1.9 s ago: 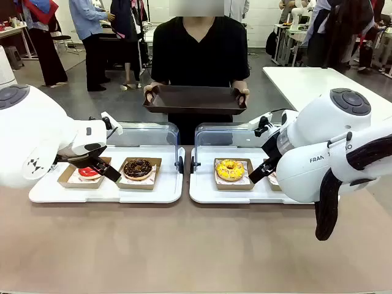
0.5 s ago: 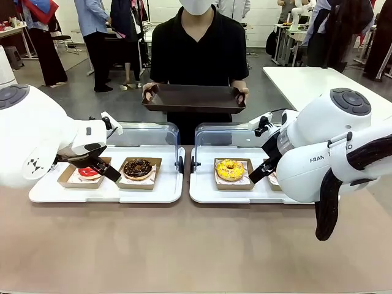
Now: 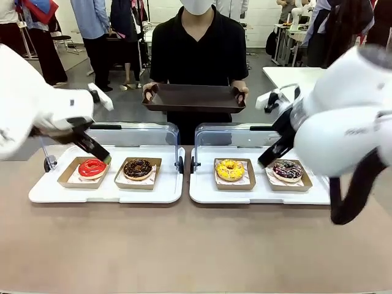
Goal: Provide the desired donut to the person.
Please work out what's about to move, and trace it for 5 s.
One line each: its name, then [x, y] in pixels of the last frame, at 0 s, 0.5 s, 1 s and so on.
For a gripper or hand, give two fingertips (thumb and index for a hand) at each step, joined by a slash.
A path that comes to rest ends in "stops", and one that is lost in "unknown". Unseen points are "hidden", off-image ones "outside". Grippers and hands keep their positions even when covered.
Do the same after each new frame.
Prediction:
dark serving tray: [194, 98] [194, 98] [194, 98] [194, 98] [194, 99] [193, 98] [192, 98] [191, 97] [190, 96] [184, 98] [181, 97]
hand on the left: [148, 88]/[149, 98] [148, 88]/[149, 98] [148, 88]/[148, 98] [148, 88]/[148, 98] [148, 88]/[148, 99] [147, 88]/[147, 98] [147, 88]/[146, 97] [146, 88]/[145, 97] [145, 87]/[145, 96] [143, 88]/[141, 97] [139, 88]/[137, 97]
hand on the right: [243, 90]/[240, 101] [243, 89]/[240, 100] [243, 90]/[240, 100] [243, 90]/[239, 101] [243, 90]/[239, 101] [242, 90]/[239, 101] [241, 90]/[238, 100] [240, 89]/[237, 99] [240, 88]/[241, 100] [239, 78]/[243, 89] [235, 83]/[236, 89]
robot's left gripper: [110, 163]/[89, 148] [79, 120]/[54, 104] [77, 115]/[52, 99] [74, 112]/[53, 98] [25, 96]/[31, 89] outside/[11, 92] outside outside stops
robot's right gripper: [282, 152]/[260, 166] [300, 108]/[276, 126] [301, 106]/[275, 124] [303, 103]/[282, 120] [320, 99]/[322, 111] [346, 101]/[354, 112] [378, 99]/[387, 110] outside stops

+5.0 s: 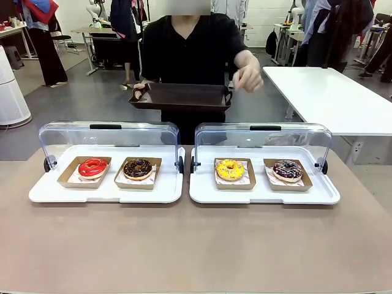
dark serving tray: [181, 97] [176, 98] [173, 99] [173, 100] [178, 100] [183, 100] stops
hand on the left: [139, 88]/[137, 97] [135, 88]/[134, 99] [130, 89]/[129, 100] [130, 90]/[129, 100] [136, 89]/[135, 99] [141, 88]/[140, 98] [143, 88]/[141, 98] stops
hand on the right: [235, 83]/[236, 89] [230, 105]/[232, 127] [227, 103]/[229, 123] [225, 102]/[227, 123] [229, 101]/[230, 121] [233, 99]/[233, 119] [232, 99]/[232, 118] [231, 98]/[232, 117] [230, 98]/[231, 118] [228, 99]/[230, 119] [227, 100]/[228, 119]
robot's right gripper: outside outside outside outside outside [333, 116]/[344, 132] [270, 146]/[281, 169] [264, 156]/[275, 178] [263, 156]/[274, 178] [255, 157]/[264, 180] [242, 179]/[246, 202]

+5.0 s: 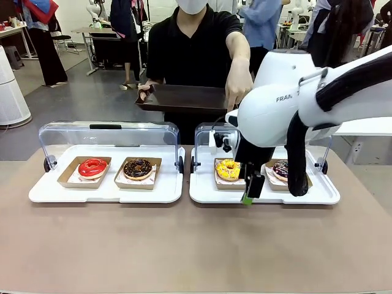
hand on the right: [227, 100]/[228, 119] [227, 99]/[229, 119] [227, 99]/[229, 119] [226, 99]/[229, 119] [226, 99]/[228, 119] [226, 100]/[228, 120] [227, 100]/[229, 121] [227, 100]/[229, 120] [228, 93]/[228, 108] [233, 75]/[225, 77] [241, 89]/[241, 95]
robot's right gripper: [242, 179]/[246, 202] [245, 184]/[248, 206] [244, 184]/[247, 206] [250, 186]/[253, 207] [250, 181]/[251, 200] [248, 177]/[250, 196] [248, 176]/[249, 195] [247, 185]/[247, 190] [247, 187]/[247, 188] [247, 188]/[247, 188] [243, 186]/[244, 186]

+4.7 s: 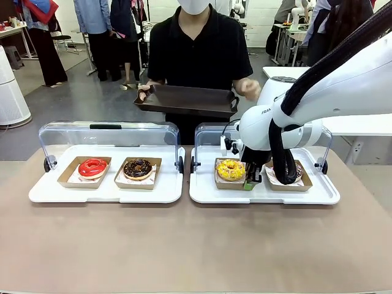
yellow donut in a paper box: [233, 173] [229, 161] [225, 149] [220, 106] [216, 101] [216, 99] [216, 99] [216, 99] [224, 91] [227, 88] [220, 89]
dark serving tray: [187, 102] [188, 101] [189, 100] [189, 98] [189, 100] [187, 106] [187, 108] [187, 110] stops
hand on the left: [145, 88]/[143, 99] [145, 88]/[144, 98] [146, 88]/[145, 97] [146, 87]/[145, 97] [143, 88]/[142, 99] [133, 93]/[133, 106] [130, 95]/[131, 109] [128, 97]/[130, 112] [126, 98]/[128, 114] stops
hand on the right: [241, 88]/[243, 92] [240, 89]/[240, 97] [239, 91]/[237, 102] [240, 90]/[237, 101] [243, 91]/[239, 104] [250, 95]/[244, 110] [251, 97]/[246, 112] stops
robot's right gripper: [247, 188]/[247, 188] [243, 181]/[243, 181] [242, 157]/[242, 157] [239, 106]/[239, 107] [234, 104]/[234, 105] [235, 101]/[235, 102] [235, 101]/[235, 102] [235, 101]/[235, 102] [241, 89]/[241, 89] [243, 94]/[243, 94] [236, 95]/[236, 96]

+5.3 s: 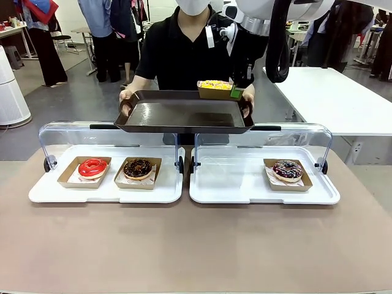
yellow donut in a paper box: [220, 91] [217, 95] [218, 102] [220, 106] [222, 111] [221, 112] [220, 110] [221, 105] [221, 101] [222, 97] [225, 100]
dark serving tray: [185, 112] [184, 113] [184, 113] [184, 113] [184, 114] [183, 114] [182, 112] [185, 108] [188, 103] [192, 100] [195, 102]
hand on the left: [124, 99]/[127, 115] [124, 99]/[126, 115] [123, 99]/[126, 115] [123, 100]/[126, 116] [123, 100]/[125, 116] [121, 101]/[125, 116] [121, 101]/[124, 116] [126, 97]/[130, 111] [132, 93]/[136, 106] [138, 90]/[142, 102] [144, 92]/[148, 104]
hand on the right: [250, 100]/[246, 115] [250, 100]/[245, 116] [249, 101]/[244, 116] [249, 101]/[244, 117] [248, 102]/[244, 117] [247, 101]/[244, 117] [246, 100]/[243, 114] [246, 96]/[243, 109] [246, 91]/[242, 103] stops
robot's right gripper: [234, 96]/[234, 96] [232, 99]/[232, 100] [232, 107]/[232, 107] [234, 112]/[234, 112] [234, 104]/[238, 118] [234, 103]/[238, 117] [234, 101]/[238, 117] [254, 91]/[259, 108] [334, 87]/[341, 109] [338, 89]/[345, 111] [338, 89]/[345, 111]

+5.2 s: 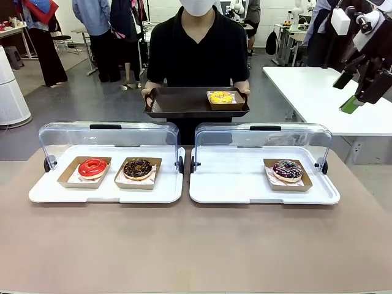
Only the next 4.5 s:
yellow donut in a paper box: [225, 100] [225, 99] [224, 100] [223, 100] [223, 100] [222, 101] [221, 101] [218, 101] [214, 98] [210, 101]
dark serving tray: [197, 102] [196, 102] [195, 102] [195, 101] [194, 102] [193, 102] [192, 102] [189, 102] [185, 101] [180, 104]
hand on the left: [146, 92]/[149, 105] [145, 92]/[149, 104] [144, 92]/[148, 104] [147, 92]/[147, 103] [151, 91]/[147, 103] [152, 93]/[147, 104] [151, 93]/[146, 105] [148, 93]/[144, 105] [146, 93]/[140, 104] [141, 94]/[135, 106]
hand on the right: [246, 92]/[243, 102] [246, 91]/[243, 102] [245, 92]/[242, 102] [244, 92]/[242, 102] [242, 92]/[242, 102] [244, 93]/[244, 105] [257, 79]/[258, 90] [275, 67]/[278, 77] [284, 92]/[288, 110] [283, 96]/[288, 117]
robot's right gripper: [338, 89]/[345, 111] [338, 89]/[345, 111] [345, 83]/[356, 97] outside outside outside stops

